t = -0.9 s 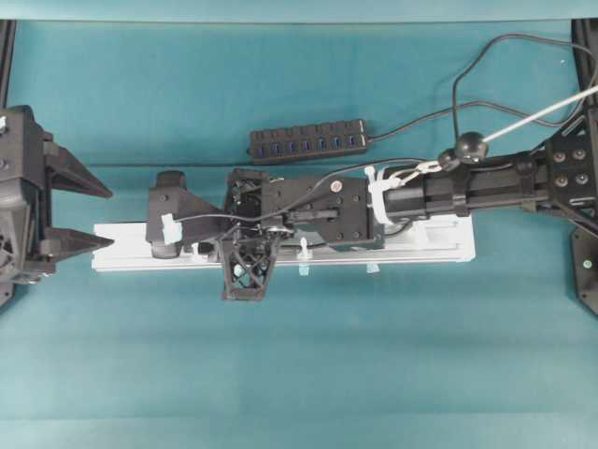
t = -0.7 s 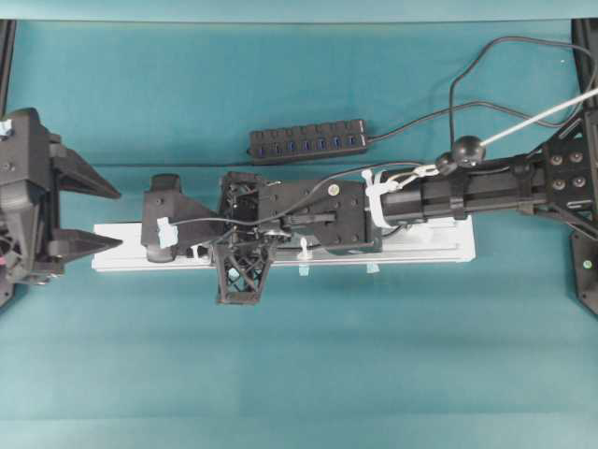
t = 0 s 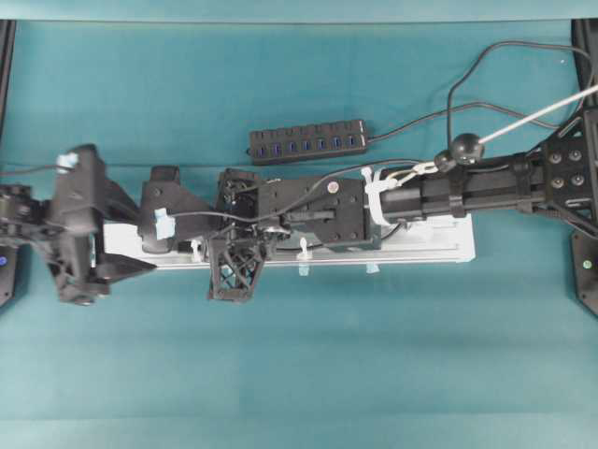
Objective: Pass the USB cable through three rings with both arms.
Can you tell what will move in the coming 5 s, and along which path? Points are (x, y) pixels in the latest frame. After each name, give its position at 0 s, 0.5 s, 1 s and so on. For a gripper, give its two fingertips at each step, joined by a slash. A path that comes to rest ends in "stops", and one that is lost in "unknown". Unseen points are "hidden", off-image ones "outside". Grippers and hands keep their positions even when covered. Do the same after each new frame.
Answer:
robot's left gripper: (154, 221)/(157, 272) (177, 227)/(181, 276) (176, 228)/(181, 276) (171, 226)/(174, 276) (176, 228)/(179, 276) (177, 240)/(178, 257) (179, 242)/(180, 255) (180, 242)/(181, 255) (173, 243)/(174, 256) (165, 242)/(165, 255) (160, 240)/(160, 254)
robot's right gripper: (208, 249)/(208, 248) (206, 247)/(206, 247) (205, 247)/(205, 247) (206, 248)/(206, 248) (202, 248)/(202, 248) (201, 249)/(201, 248) (201, 249)/(201, 249) (195, 275)/(200, 234) (195, 268)/(203, 203) (256, 260)/(262, 192) (270, 261)/(276, 193)

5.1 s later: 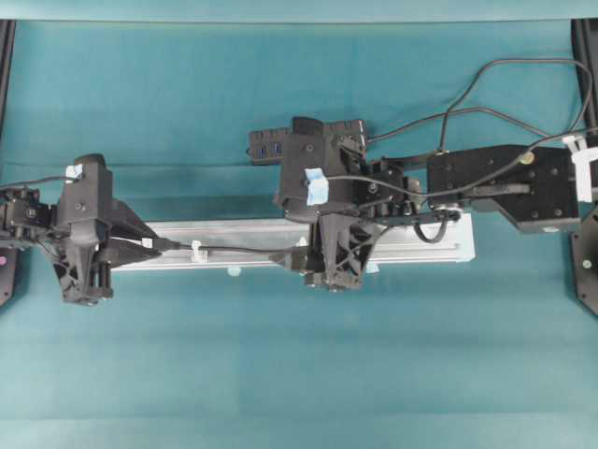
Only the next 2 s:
robot's right gripper: (272, 261)/(277, 193) (285, 260)/(289, 191) (294, 259)/(299, 191) stops

